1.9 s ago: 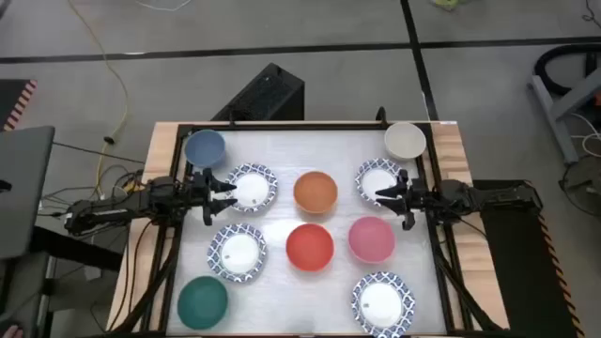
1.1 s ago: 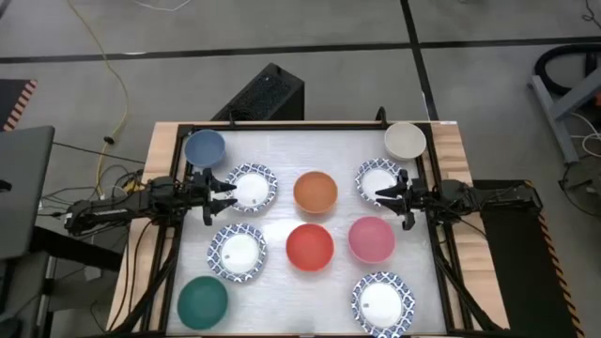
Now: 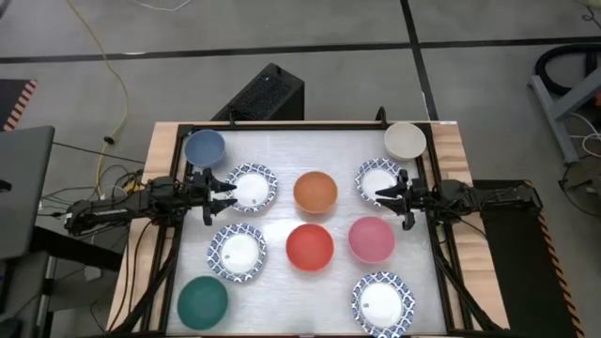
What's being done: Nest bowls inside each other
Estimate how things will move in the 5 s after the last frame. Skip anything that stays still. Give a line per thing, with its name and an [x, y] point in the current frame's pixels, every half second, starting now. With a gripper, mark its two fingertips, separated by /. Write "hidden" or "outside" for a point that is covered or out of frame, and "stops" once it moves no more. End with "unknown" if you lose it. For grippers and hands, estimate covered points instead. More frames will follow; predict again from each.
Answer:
robot's left gripper: [235, 187]/[236, 199] [233, 179]/[236, 190] [233, 178]/[235, 188] [226, 175]/[226, 187] [220, 169]/[225, 182] [232, 171]/[236, 184] stops
robot's right gripper: [375, 201]/[374, 193] [375, 200]/[374, 193] [381, 193]/[379, 186] [384, 190]/[382, 183] [386, 180]/[387, 171] [372, 174]/[376, 167] [373, 175]/[378, 168] [367, 190]/[373, 181] [361, 199]/[368, 188] [363, 197]/[369, 188] [363, 183]/[363, 183]

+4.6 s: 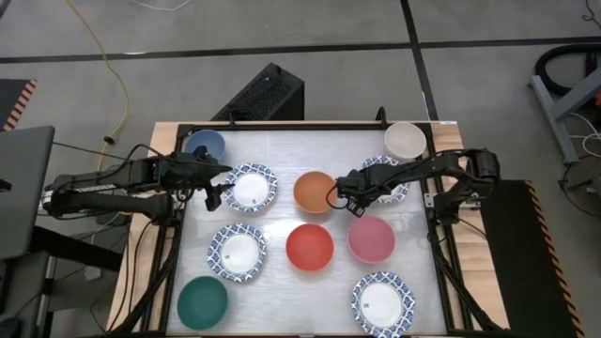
blue patterned paper plate: [383, 179] [367, 176] [350, 172] [300, 199] [256, 225] [238, 243] [236, 245] [237, 245] [239, 246] [240, 245] [243, 248]
robot's left gripper: [230, 170]/[235, 183] [230, 170]/[235, 183] [230, 170]/[235, 183] [230, 170]/[235, 183] [225, 159]/[232, 173] stops
robot's right gripper: [364, 195]/[369, 188] [359, 180]/[359, 180] [344, 189]/[344, 189] [294, 201]/[294, 201] [277, 243]/[277, 243] [260, 255]/[260, 255] [259, 253]/[258, 252] [260, 252]/[260, 252] [260, 253]/[257, 251] [258, 252]/[253, 246] [256, 259]/[247, 249]

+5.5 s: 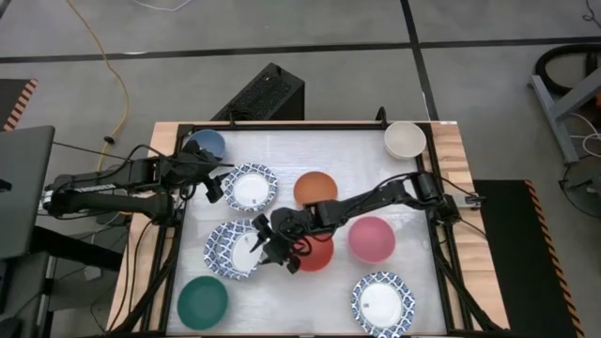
blue patterned paper plate: [251, 188] [251, 188] [251, 188] [251, 188] [251, 188] [251, 188] [251, 188] [251, 188] [249, 186] [244, 179] [236, 194]
robot's right gripper: [259, 265]/[250, 252] [261, 258]/[254, 248] [262, 254]/[261, 253] [260, 246]/[260, 245] [254, 229]/[254, 228] [256, 209]/[253, 197] [257, 210]/[253, 195] [259, 213]/[254, 199] [261, 206]/[258, 196] [259, 196]/[259, 195] [248, 203]/[248, 202]

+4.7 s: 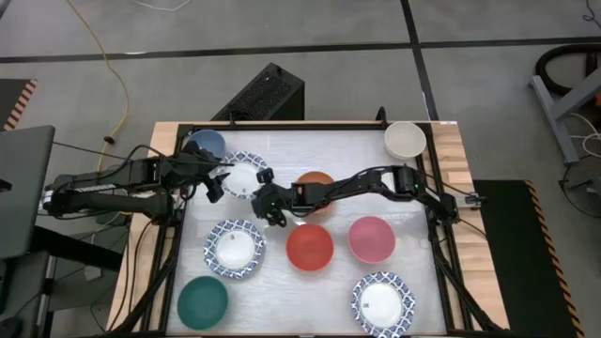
blue patterned paper plate: [242, 176] [232, 206] [223, 237] [231, 239] stops
red bowl: [310, 247] [310, 247] [310, 247] [310, 247] [310, 247] [310, 247] [310, 247] [314, 251] [321, 260] stops
robot's right gripper: [254, 193]/[254, 193] [244, 217]/[244, 217] [246, 248]/[246, 248] [252, 249]/[252, 249] [254, 251]/[252, 249] [255, 254]/[250, 247] [254, 260]/[245, 248] [317, 268]/[313, 255] [328, 285]/[325, 269] [352, 294]/[349, 278] [356, 292]/[353, 278]

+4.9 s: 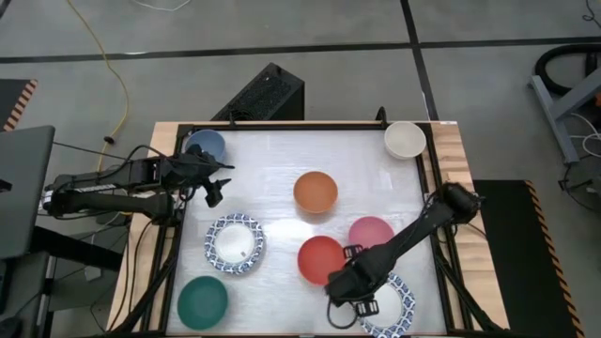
blue patterned paper plate: [383, 304] [383, 305] [383, 306] [375, 307] [363, 307] [336, 297] [289, 269] [241, 241] [234, 237] stops
robot's left gripper: [225, 165]/[231, 178] [225, 165]/[231, 178] [225, 165]/[231, 178] [225, 165]/[231, 178] [225, 166]/[231, 178] [224, 166]/[230, 179] [217, 157]/[225, 170] [199, 146]/[209, 157] stops
robot's right gripper: [357, 293]/[354, 280] [358, 295]/[353, 282] [361, 294]/[356, 282] [361, 293]/[355, 282] [358, 287]/[358, 286] [308, 261]/[308, 261] [265, 193]/[265, 193] [244, 216]/[244, 216] [243, 219]/[243, 218] [242, 223]/[245, 216] [240, 223]/[241, 210]

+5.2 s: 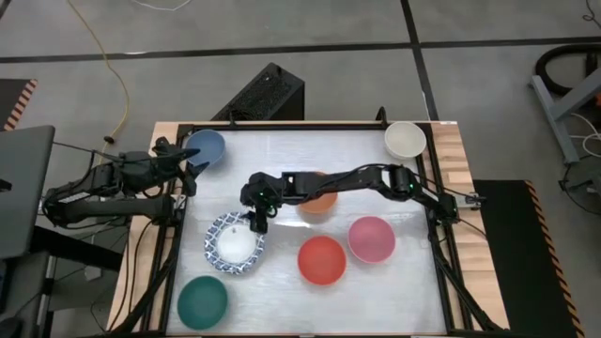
orange bowl: [316, 192] [316, 192] [316, 192] [316, 192] [318, 189] [300, 194] [276, 201] [253, 208] [236, 229] [230, 238] [231, 239]
robot's right gripper: [242, 217]/[243, 204] [278, 202]/[281, 189] [287, 204]/[290, 191] [296, 203]/[302, 190] [300, 205]/[305, 193] [301, 199]/[301, 199] [286, 204]/[286, 204] [259, 228]/[259, 227] [252, 257]/[251, 256] [248, 256]/[248, 256] [249, 257]/[245, 254]

